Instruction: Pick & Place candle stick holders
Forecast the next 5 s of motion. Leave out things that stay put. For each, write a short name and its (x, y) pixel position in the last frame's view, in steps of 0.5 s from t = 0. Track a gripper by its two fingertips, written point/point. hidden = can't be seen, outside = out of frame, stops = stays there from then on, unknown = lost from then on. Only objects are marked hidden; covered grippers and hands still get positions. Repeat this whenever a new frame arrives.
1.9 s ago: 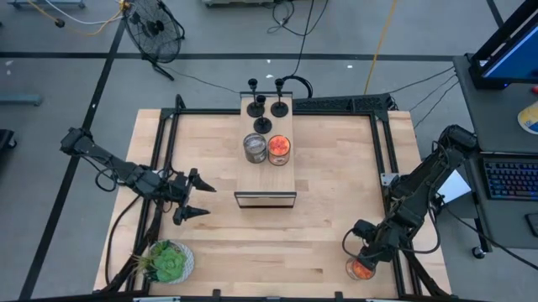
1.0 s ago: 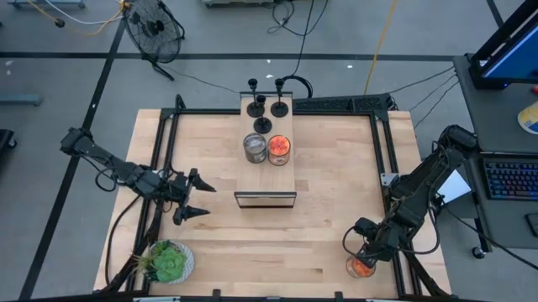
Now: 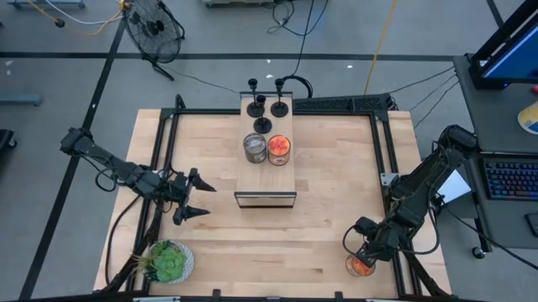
orange glass jar candle: (361, 265) (358, 266) (356, 268) (343, 253) (321, 227) (296, 201) (273, 178) (268, 173) stops
robot's right gripper: (367, 259)/(369, 257) (366, 260)/(368, 259) (366, 257)/(366, 257) (352, 247)/(352, 247) (334, 226)/(334, 226) (307, 190)/(307, 190) (283, 166)/(283, 166) (277, 157)/(277, 157) (274, 160)/(274, 160) (270, 160)/(270, 160) (268, 159)/(268, 159)

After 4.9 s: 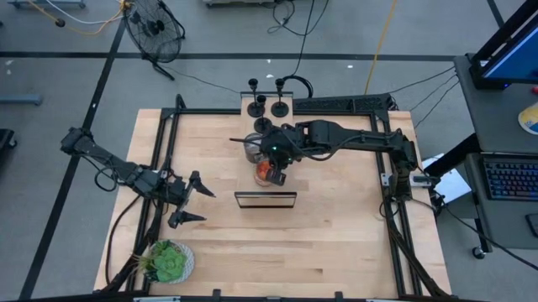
robot's left gripper: (216, 197)/(207, 220) (216, 198)/(206, 220) (216, 198)/(206, 220) (216, 198)/(206, 220) (216, 197)/(206, 220) (216, 196)/(207, 219) (217, 195)/(208, 217) (217, 195)/(208, 218) (217, 195)/(208, 217) (215, 199)/(203, 222) (206, 196)/(193, 219)
robot's right gripper: (269, 159)/(269, 159) (266, 158)/(266, 158) (265, 162)/(266, 162) (264, 162)/(265, 160) (263, 159)/(264, 155) (259, 148)/(260, 146) (252, 143)/(252, 143) (256, 146)/(256, 146) (255, 149)/(255, 149) (280, 156)/(280, 156) (313, 162)/(313, 162)

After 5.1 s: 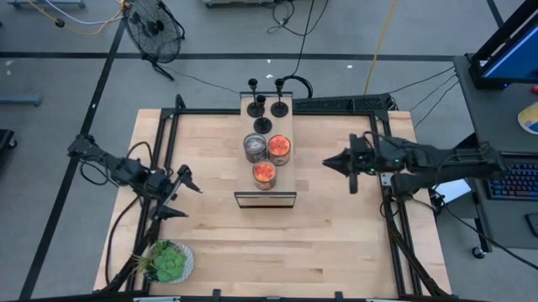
robot's left gripper: (205, 195)/(191, 218) (200, 189)/(187, 212) (197, 185)/(185, 208) (204, 185)/(194, 208) (208, 178)/(202, 201) stops
robot's right gripper: (319, 162)/(319, 162) (335, 169)/(335, 169) (347, 169)/(347, 169) (344, 172)/(344, 172) (339, 173)/(339, 173) stops

